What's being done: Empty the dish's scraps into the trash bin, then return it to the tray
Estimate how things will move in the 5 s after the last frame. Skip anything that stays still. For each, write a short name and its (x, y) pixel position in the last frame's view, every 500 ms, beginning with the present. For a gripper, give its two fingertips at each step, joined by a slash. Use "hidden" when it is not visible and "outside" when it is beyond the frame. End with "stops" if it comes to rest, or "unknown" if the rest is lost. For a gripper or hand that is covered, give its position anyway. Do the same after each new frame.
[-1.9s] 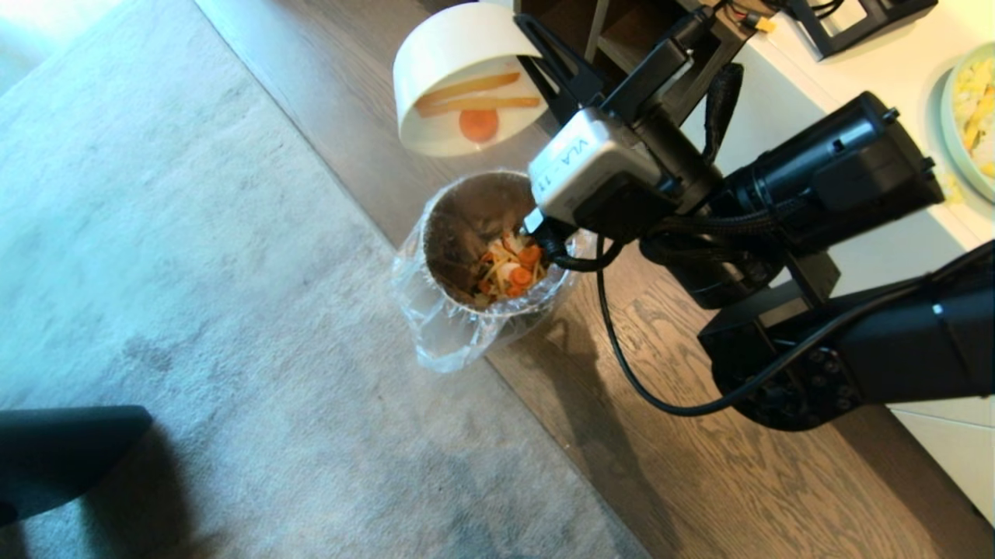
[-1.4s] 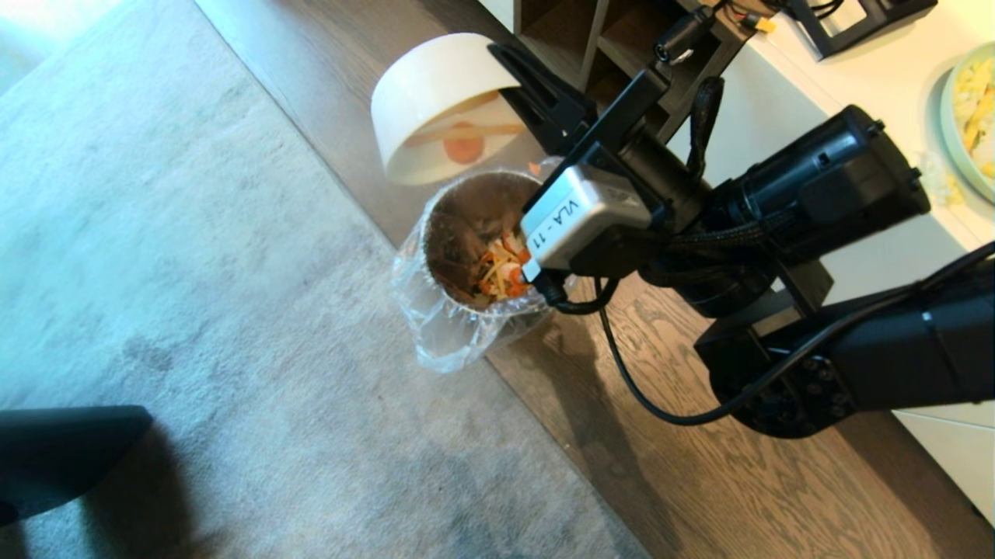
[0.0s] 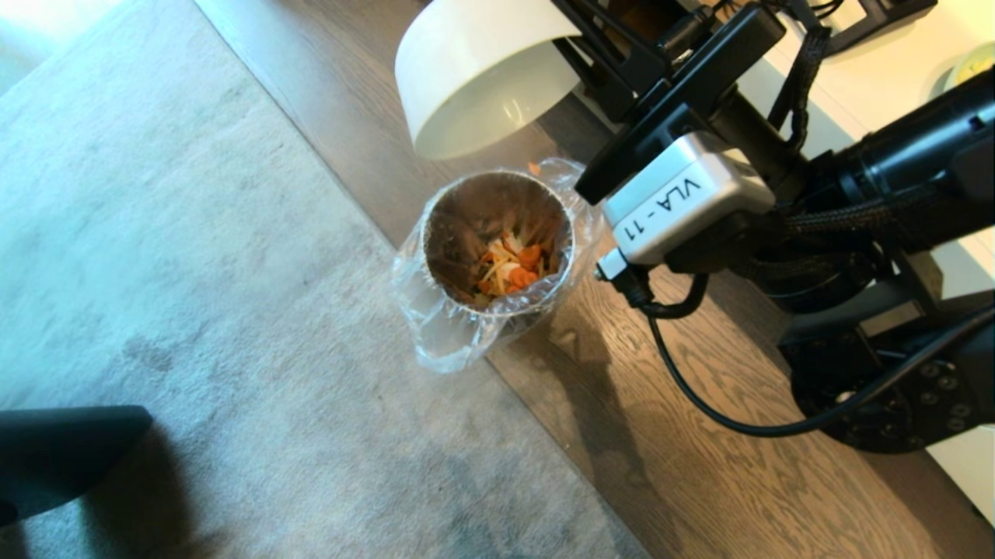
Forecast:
white bowl: (487, 71) (512, 94) (577, 144) (653, 163) (750, 197) (829, 272) (892, 367) (920, 440) (923, 497) (928, 551) (938, 549)
robot's right gripper: outside (554, 38)/(557, 35) (625, 96)/(628, 94) (699, 122)/(701, 120) (801, 139)/(804, 137) (883, 225)/(886, 223) (955, 310)/(957, 308) (979, 471)/(982, 470) outside outside outside

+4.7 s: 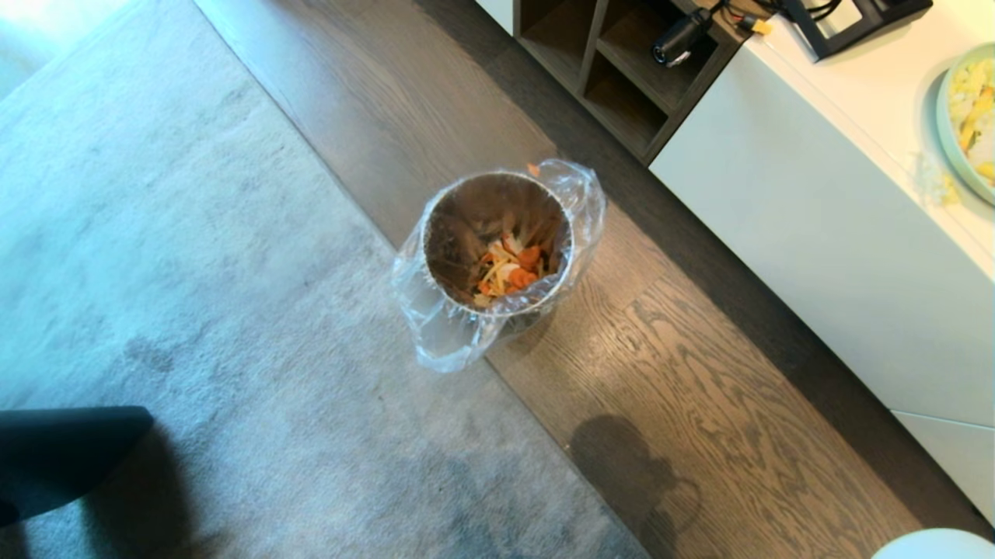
orange carrot slice: (524, 278) (524, 278) (524, 279) (522, 290) (519, 309) hidden hidden hidden hidden hidden hidden
yellow food strips: (501, 266) (501, 266) (501, 267) (502, 278) (503, 298) (505, 318) (505, 338) (505, 358) (505, 378) hidden hidden

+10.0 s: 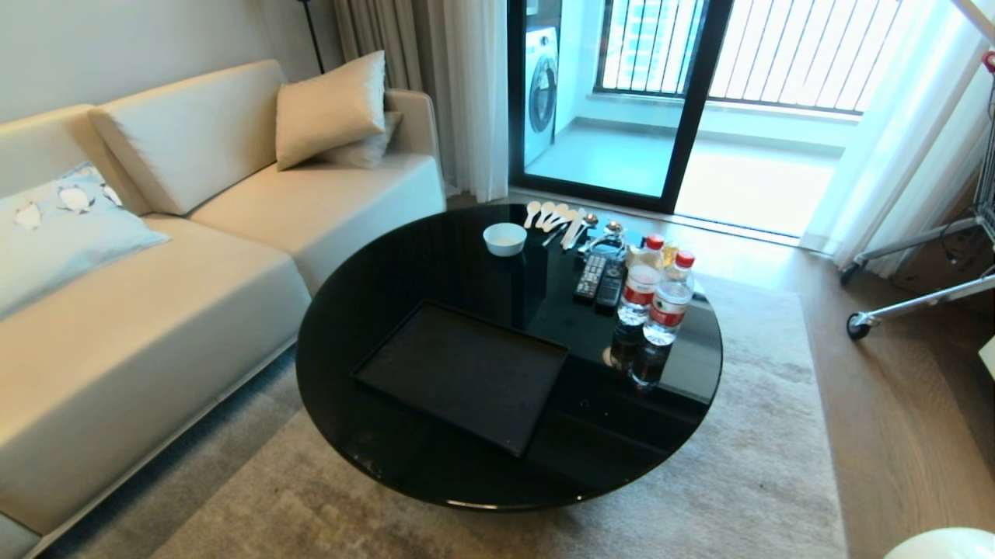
white bowl: (945, 550) (945, 550) (945, 550) (945, 550) (945, 550) (945, 550) (945, 550) (945, 550) (945, 551) (961, 544) (912, 496)

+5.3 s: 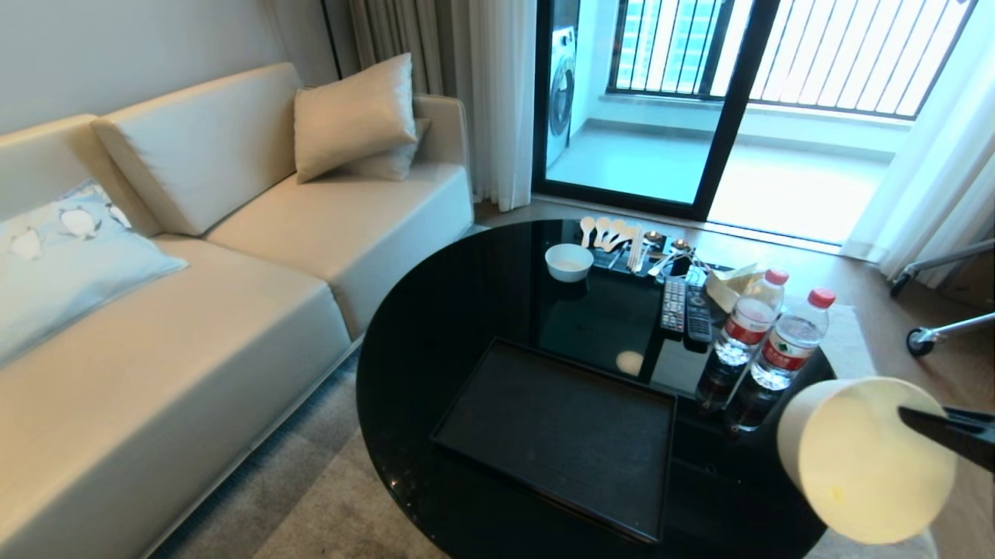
white bowl: (866, 460) (746, 451) (625, 442) (593, 434) (573, 427) (562, 420) (565, 415) (571, 415) stops
robot's right gripper: (894, 410)/(895, 408) (709, 385)/(710, 384) (644, 421)/(646, 421) (624, 432)/(625, 432) (600, 415)/(601, 415) (594, 414)/(596, 415) (600, 415)/(601, 415) (606, 416)/(607, 416) (602, 414)/(614, 416) (588, 403)/(630, 411) (591, 367)/(647, 375)

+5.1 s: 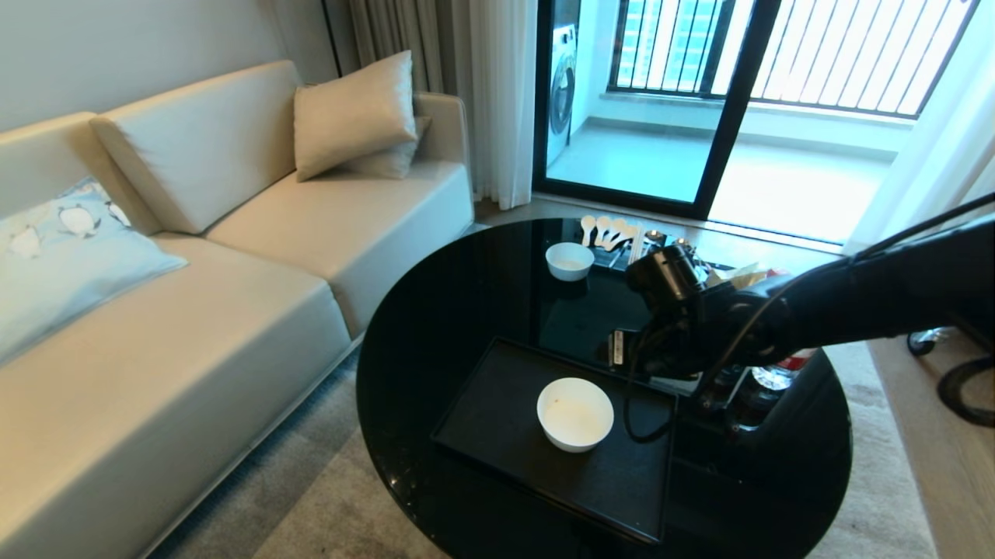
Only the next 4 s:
robot's right gripper: (596, 359)/(655, 365) (633, 347)/(703, 348) (714, 364)/(747, 362) (832, 416)/(834, 416) (898, 483)/(901, 482) (966, 552)/(969, 552) outside outside outside

